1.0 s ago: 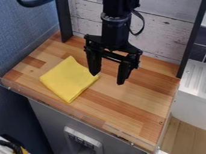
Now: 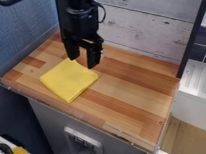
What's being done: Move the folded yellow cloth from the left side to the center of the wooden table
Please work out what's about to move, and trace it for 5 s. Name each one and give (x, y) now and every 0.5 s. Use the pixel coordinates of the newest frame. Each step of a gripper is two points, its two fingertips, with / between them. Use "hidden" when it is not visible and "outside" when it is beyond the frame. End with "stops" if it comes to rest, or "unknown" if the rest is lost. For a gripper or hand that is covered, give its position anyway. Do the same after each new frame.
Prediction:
folded yellow cloth: (69, 79) (69, 79) (69, 79) (69, 79) (69, 79) (72, 80) (84, 82) (89, 82) (98, 78) (108, 71) (115, 65)
black robot gripper: (73, 59)/(90, 68) (68, 53)/(82, 61) (66, 55)/(72, 59) (66, 65)/(69, 66) (65, 75)/(68, 76) (68, 77)/(71, 78) (79, 79)/(82, 80) (84, 79)/(87, 80) (89, 70)/(97, 72) (92, 49)/(108, 53) (95, 28)/(114, 32)

